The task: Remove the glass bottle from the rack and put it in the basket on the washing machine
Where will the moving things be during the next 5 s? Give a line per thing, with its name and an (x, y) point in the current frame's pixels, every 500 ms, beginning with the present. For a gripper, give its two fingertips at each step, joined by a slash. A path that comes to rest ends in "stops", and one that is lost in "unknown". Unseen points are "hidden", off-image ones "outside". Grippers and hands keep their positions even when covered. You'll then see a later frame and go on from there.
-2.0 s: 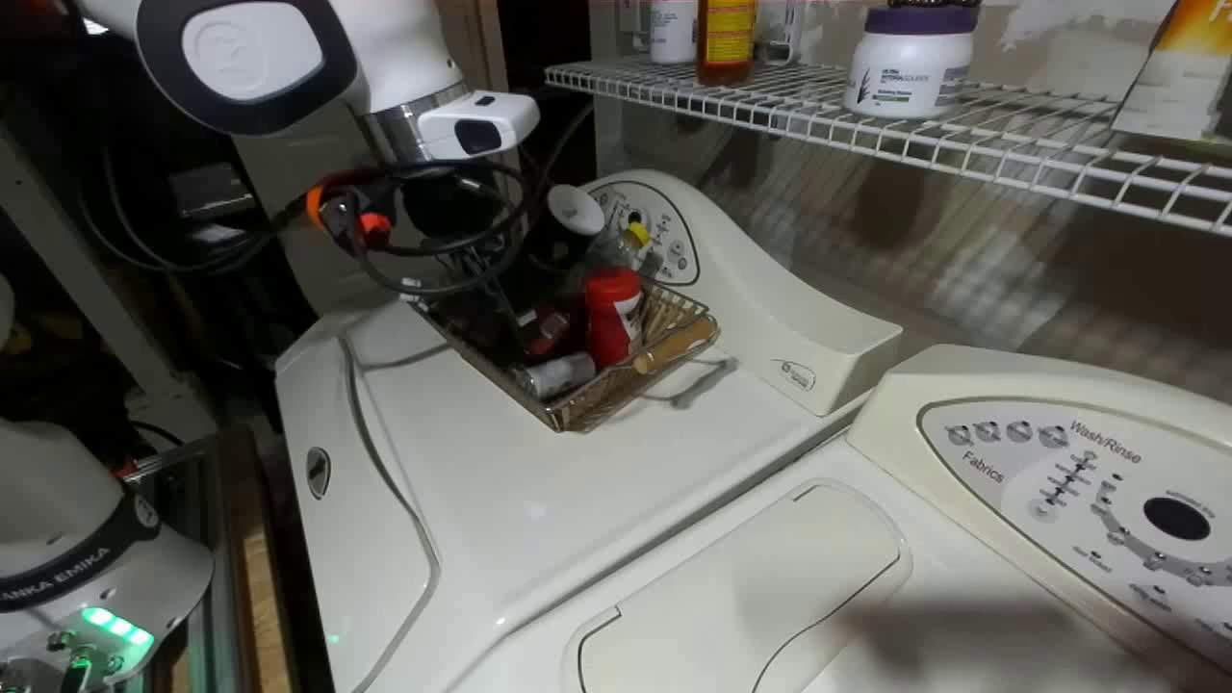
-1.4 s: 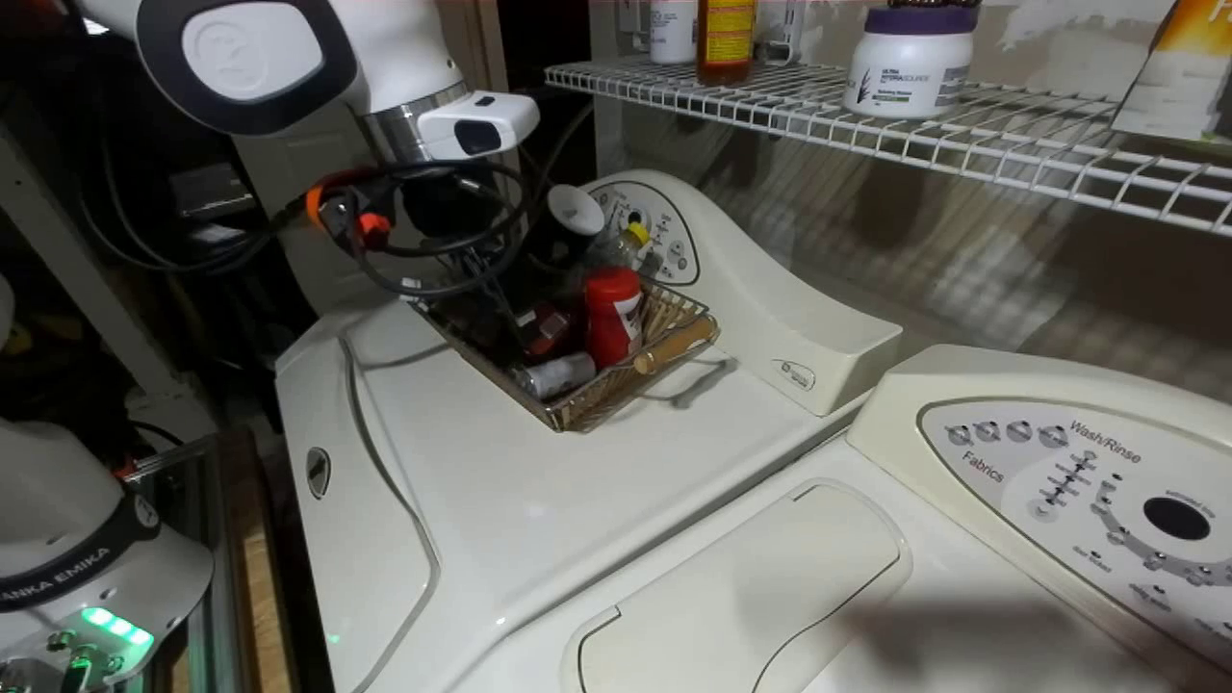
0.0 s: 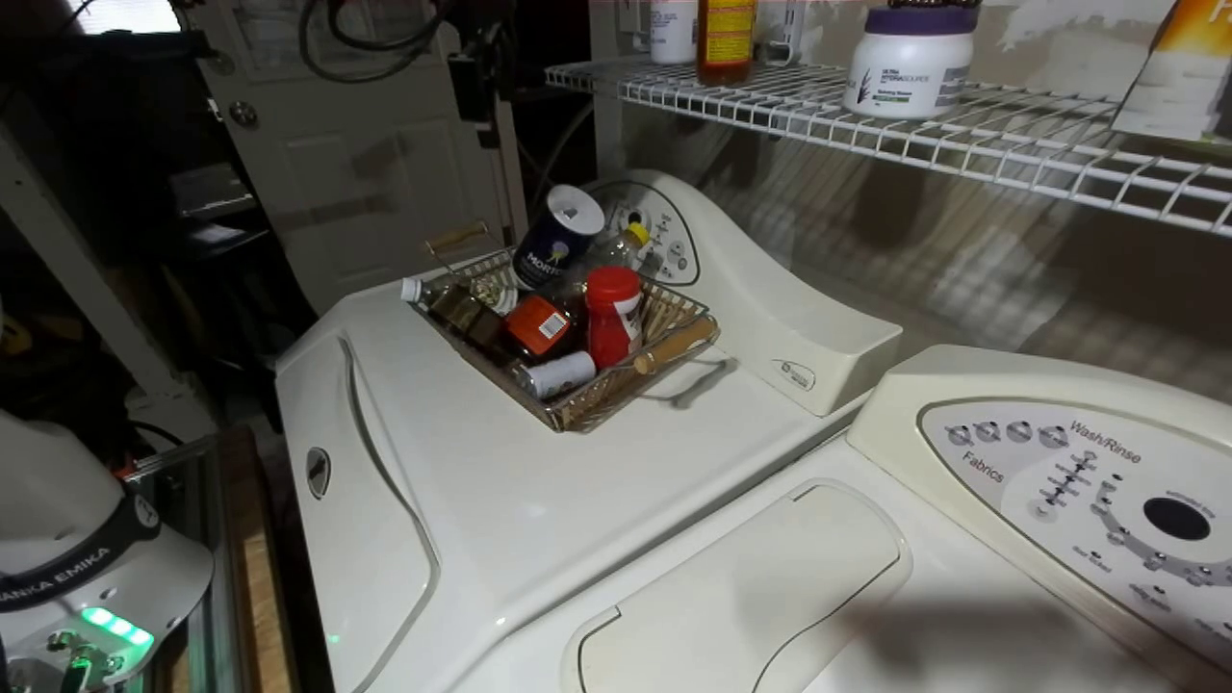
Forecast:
gripper: (491, 147)/(508, 105) (527, 98)/(556, 53) (531, 98)/(560, 53) (547, 64)/(590, 11) (580, 31)/outside outside outside outside outside outside outside

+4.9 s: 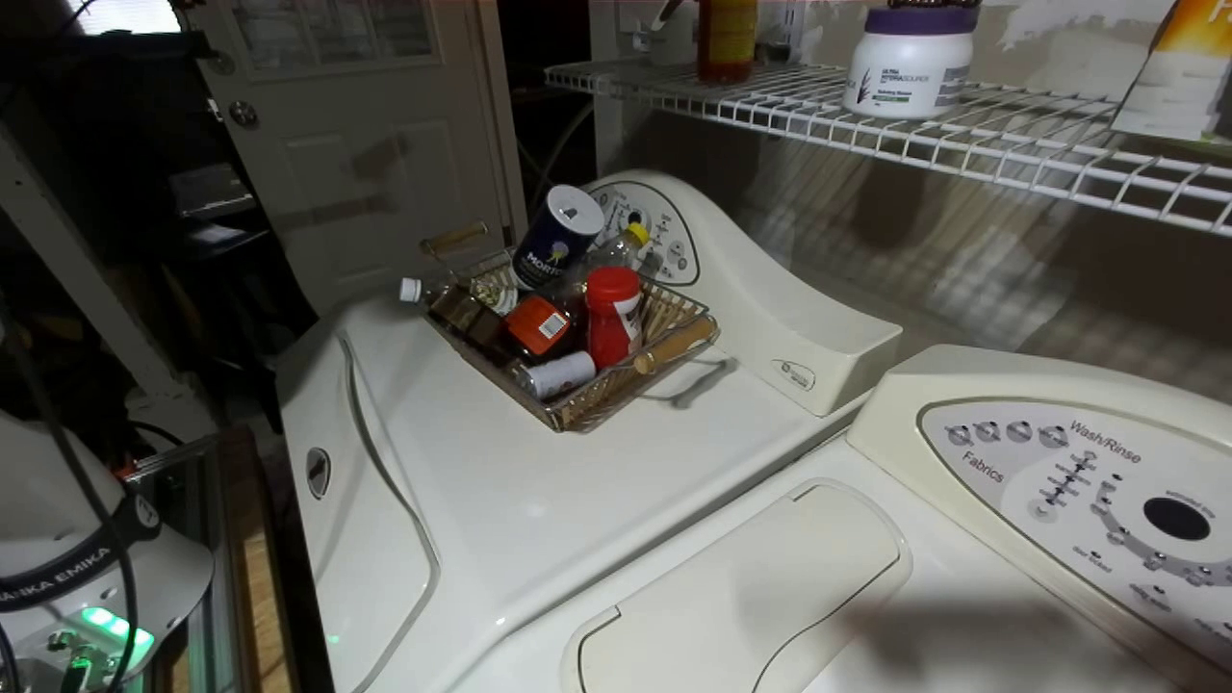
glass bottle with yellow label: (728, 12) (732, 10) (733, 10) (721, 8) (688, 8) (620, 29) (573, 79) (548, 123) (532, 159) (526, 211) (541, 262)
gripper: outside outside outside outside outside outside (525, 60)/(588, 40) (516, 85)/(578, 63) (494, 129)/(555, 113) (482, 197)/(546, 179) (494, 251)/(551, 224)

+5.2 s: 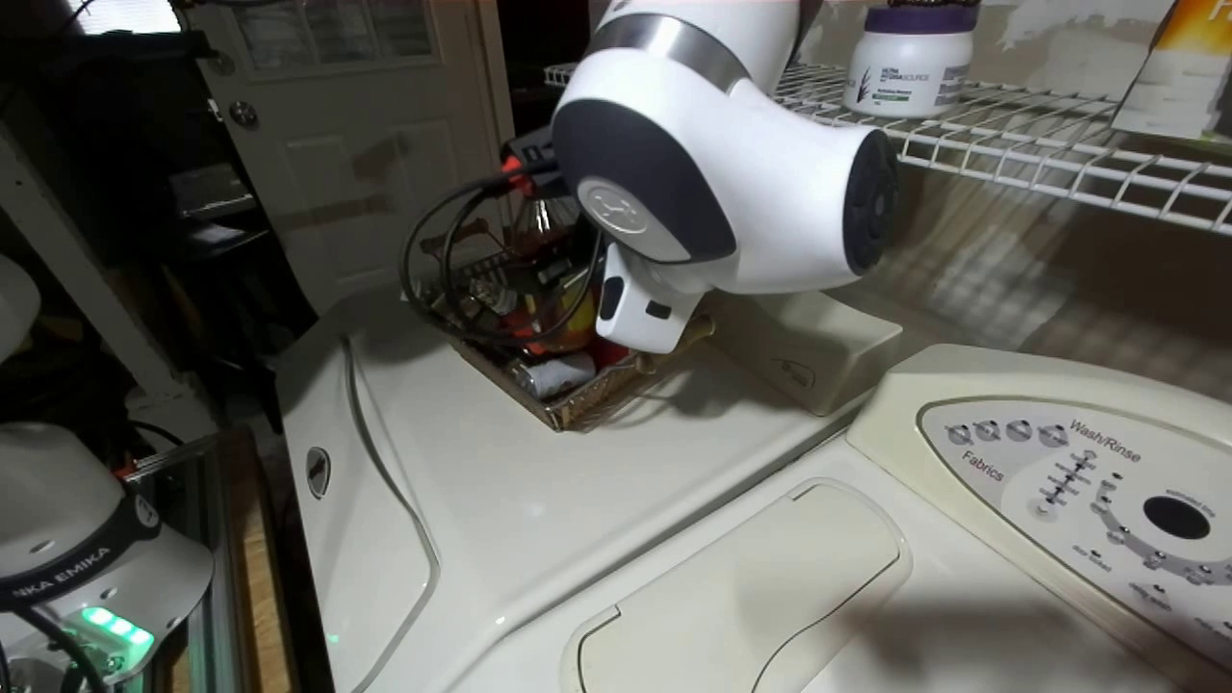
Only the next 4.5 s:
glass bottle with yellow label: (549, 281) (553, 298) (558, 315) (558, 321) stops
gripper: (511, 270)/(565, 240) (537, 314)/(587, 281) (537, 317)/(587, 283) (541, 306)/(593, 275) (543, 302)/(597, 273) (548, 302)/(614, 267) (578, 276)/(647, 235) (594, 267)/(657, 217) (587, 258)/(645, 205) (566, 250)/(623, 197)

